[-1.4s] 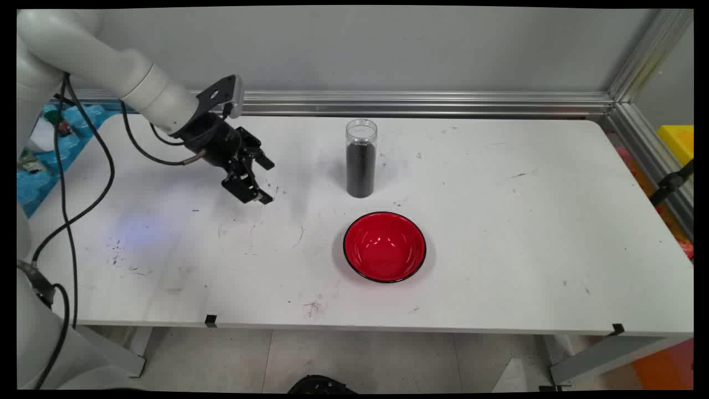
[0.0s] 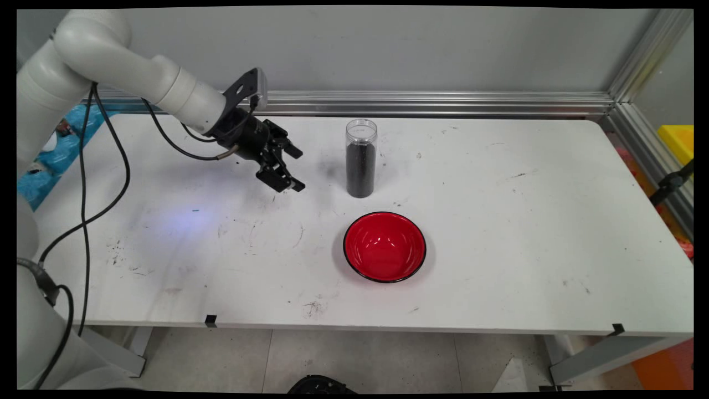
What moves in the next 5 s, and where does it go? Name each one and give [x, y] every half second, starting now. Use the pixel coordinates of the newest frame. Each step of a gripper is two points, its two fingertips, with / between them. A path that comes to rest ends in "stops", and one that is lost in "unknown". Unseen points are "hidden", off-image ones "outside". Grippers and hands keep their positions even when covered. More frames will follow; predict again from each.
black robot gripper: [304, 187]/[301, 154] [314, 187]/[310, 154] [324, 187]/[320, 154] [334, 187]/[329, 155] [342, 191]/[338, 159] [349, 192]/[345, 161] [356, 193]/[352, 163] [363, 191]/[358, 162] [366, 191]/[362, 166] [363, 188]/[360, 164] [362, 181]/[361, 155]

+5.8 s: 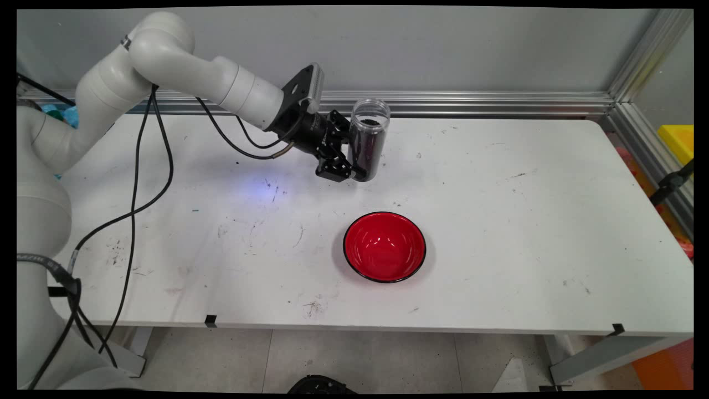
clear jar of dark grains: [368, 141] [369, 147] [370, 153] [373, 162] [377, 172] [384, 176] [390, 177] [394, 176] [397, 175] [400, 174] [403, 172]
black robot gripper: [366, 175]/[368, 144] [365, 179]/[370, 144] [364, 180]/[372, 146] [369, 183]/[381, 152] [374, 184]/[391, 157] [383, 180]/[398, 157] [389, 174]/[404, 154] [395, 169]/[408, 151] [400, 165]/[414, 147] [406, 161]/[419, 146] [414, 156]/[424, 142]

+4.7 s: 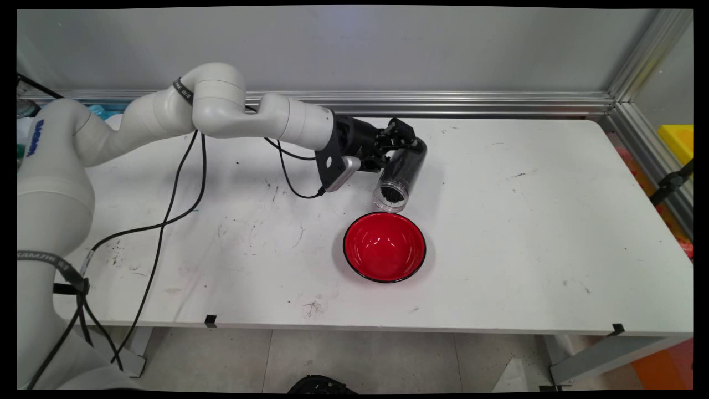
clear jar of dark grains: [401, 174] [405, 172] [407, 171] [410, 175] [412, 176] [412, 179] [411, 182] stops
black robot gripper: [409, 160]/[421, 145] [416, 154]/[426, 141] [421, 151]/[429, 139] [426, 152]/[433, 142] [427, 152]/[435, 142] [429, 153]/[436, 144] [429, 155]/[436, 147] [430, 156]/[436, 147] [432, 156]/[437, 148] stops

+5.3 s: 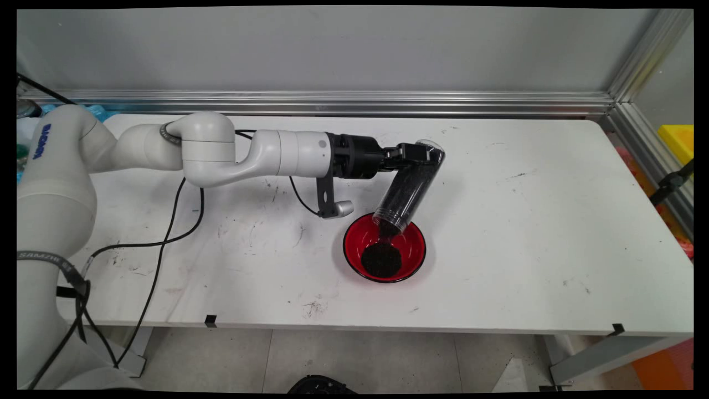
clear jar of dark grains: [410, 187] [411, 188] [410, 188] [405, 187] [401, 185] [397, 185] [395, 181] [389, 169] [382, 147] [376, 138] [368, 138]
black robot gripper: [434, 156]/[439, 154] [436, 156]/[440, 157] [436, 156]/[441, 158] [423, 162]/[431, 156] [410, 167]/[421, 154] [400, 175]/[413, 154] [392, 179]/[408, 154] [384, 177]/[399, 149] [375, 168]/[385, 136] [369, 167]/[375, 134] [366, 170]/[369, 141]

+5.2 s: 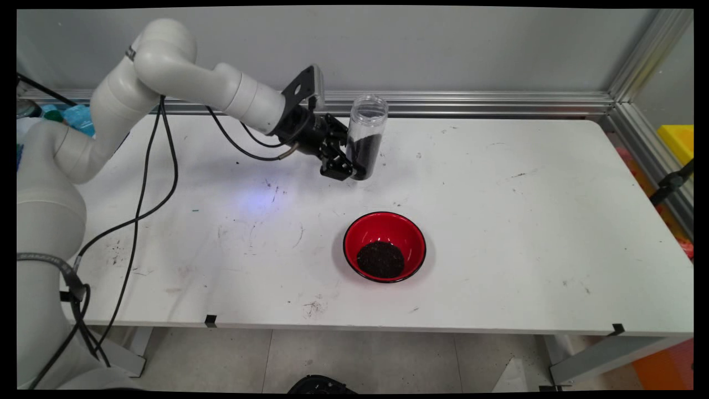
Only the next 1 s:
clear jar of dark grains: [366, 139] [370, 146] [374, 153]
black robot gripper: [364, 172]/[367, 143] [369, 178]/[370, 151] [374, 185]/[373, 160]

